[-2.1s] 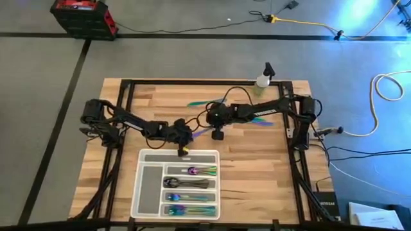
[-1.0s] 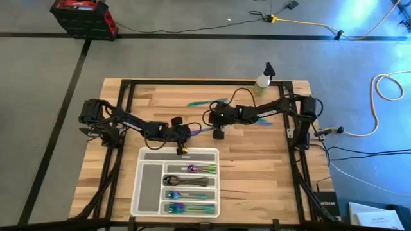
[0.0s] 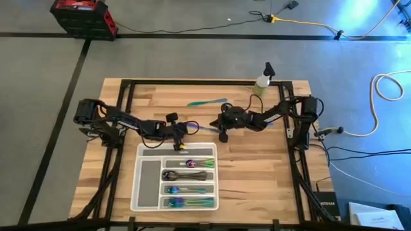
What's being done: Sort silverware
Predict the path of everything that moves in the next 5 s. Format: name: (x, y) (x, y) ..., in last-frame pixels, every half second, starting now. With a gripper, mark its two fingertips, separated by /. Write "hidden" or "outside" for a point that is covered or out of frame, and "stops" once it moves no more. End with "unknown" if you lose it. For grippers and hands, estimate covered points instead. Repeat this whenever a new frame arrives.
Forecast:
left gripper: (186, 130)/(186, 125) (189, 131)/(188, 122) (191, 131)/(193, 123) (192, 130)/(195, 122) (192, 129)/(195, 121) (195, 126)/(196, 119) (195, 126)/(196, 119) (196, 127)/(197, 120) (194, 126)/(195, 122) stops
right gripper: (214, 131)/(209, 124) (226, 132)/(221, 122) (220, 132)/(220, 122) (217, 133)/(219, 124) (214, 135)/(217, 126) stops

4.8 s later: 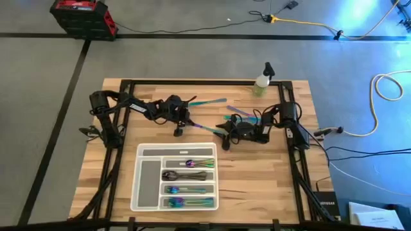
iridescent purple-green knife: (206, 128) (207, 128) (207, 128) (207, 128) (205, 129) (200, 130) (191, 138) (183, 146) (180, 151) stops
left gripper: (193, 126)/(194, 124) (194, 126)/(195, 124) (195, 126)/(195, 124) (198, 126)/(202, 122) (199, 127)/(202, 123) (198, 127)/(200, 124) (198, 131)/(199, 128) (197, 134)/(198, 131) (198, 135)/(198, 133) (197, 132)/(197, 129) (195, 132)/(195, 129)
right gripper: (213, 133)/(215, 126) (213, 132)/(215, 128) (213, 132)/(215, 128) (213, 132)/(215, 128) (211, 132)/(212, 129) (207, 133)/(208, 130) (201, 140)/(201, 136) (194, 147)/(195, 143) (193, 150)/(193, 145) (201, 137)/(201, 130) (211, 113)/(210, 105)

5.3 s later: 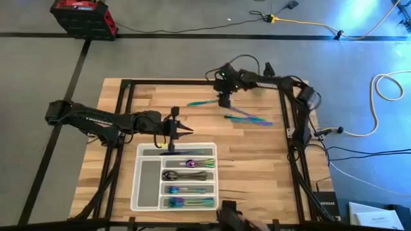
iridescent teal knife: (207, 102) (205, 101) (205, 119) (196, 124) (187, 128) (186, 127) (186, 127) (187, 126) stops
left gripper: (193, 133)/(193, 131) (192, 135)/(192, 133) (192, 135)/(192, 133) (189, 132)/(189, 129) (184, 129)/(184, 126) (174, 128)/(174, 124) (172, 128)/(172, 126) (172, 127)/(172, 124) stops
right gripper: (215, 97)/(214, 89) (215, 101)/(215, 98) (212, 119)/(211, 116) (204, 124)/(204, 121) (198, 128)/(198, 126) (197, 128)/(196, 126) (197, 128)/(196, 126) (197, 128)/(196, 125) (197, 128)/(196, 124) (198, 128)/(198, 124) (203, 132)/(203, 124)

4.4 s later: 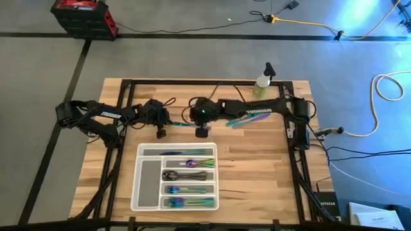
iridescent teal knife: (189, 125) (190, 125) (190, 126) (190, 126) (190, 126) (190, 126) (191, 125) (191, 124) (190, 119) (181, 129) (178, 147)
left gripper: (172, 124)/(172, 123) (172, 125)/(172, 123) (173, 125)/(173, 123) (173, 125)/(173, 123) (173, 125)/(173, 123) (173, 125)/(173, 122) (173, 125)/(173, 122) (181, 117)/(182, 114) (175, 120)/(175, 118) (173, 123)/(173, 121) (173, 125)/(173, 123)
right gripper: (197, 128)/(196, 124) (202, 132)/(202, 124) (207, 135)/(207, 124) (205, 134)/(205, 124) (203, 133)/(204, 124) (202, 130)/(203, 125) (202, 127)/(203, 124) (202, 127)/(203, 123) (201, 122)/(202, 118) (195, 132)/(195, 128) (191, 148)/(191, 144)

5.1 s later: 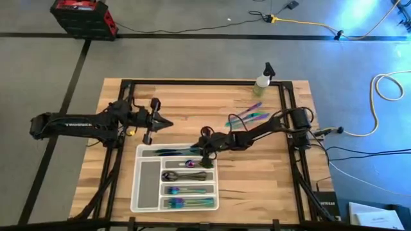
iridescent teal knife: (245, 119) (245, 119) (245, 119) (245, 119) (245, 120) (243, 126) (241, 137) (242, 145) stops
iridescent purple-green knife: (250, 121) (250, 121) (250, 121) (250, 121) (250, 121) (249, 126) (249, 131) stops
left gripper: (173, 125)/(173, 123) (174, 125)/(174, 123) (175, 124)/(175, 123) (177, 124)/(177, 122) (180, 125)/(180, 123) (182, 126)/(182, 124) (192, 127)/(192, 126) (220, 135)/(221, 133) (237, 143)/(239, 141) (240, 145)/(243, 143) (241, 146)/(243, 144)
right gripper: (190, 151)/(191, 147) (189, 152)/(189, 147) (191, 153)/(191, 144) (226, 134)/(224, 125) (242, 126)/(239, 121) (242, 134)/(238, 131) (242, 146)/(237, 144) (244, 155)/(239, 153) (245, 157)/(240, 157) stops

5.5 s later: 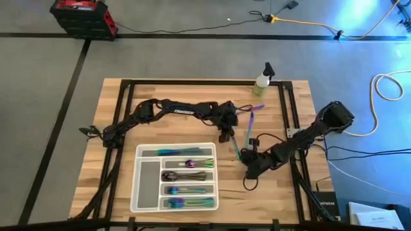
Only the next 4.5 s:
iridescent teal knife: (234, 141) (226, 137) (223, 127) (222, 125) (221, 123) (218, 124) (214, 131) (211, 136) stops
left gripper: (231, 135)/(234, 133) (222, 131)/(225, 130) (220, 122)/(223, 121) (217, 118)/(220, 117) (214, 115)/(217, 113) (212, 116)/(214, 115) (209, 125)/(212, 124) (207, 132)/(210, 130) stops
right gripper: (247, 151)/(240, 150) (235, 150)/(236, 136) (234, 146)/(233, 134) (236, 141)/(233, 132) (230, 137)/(229, 129) (228, 136)/(227, 127) (228, 141)/(225, 131) (229, 151)/(225, 139) (220, 155)/(223, 142) (219, 151)/(225, 141)

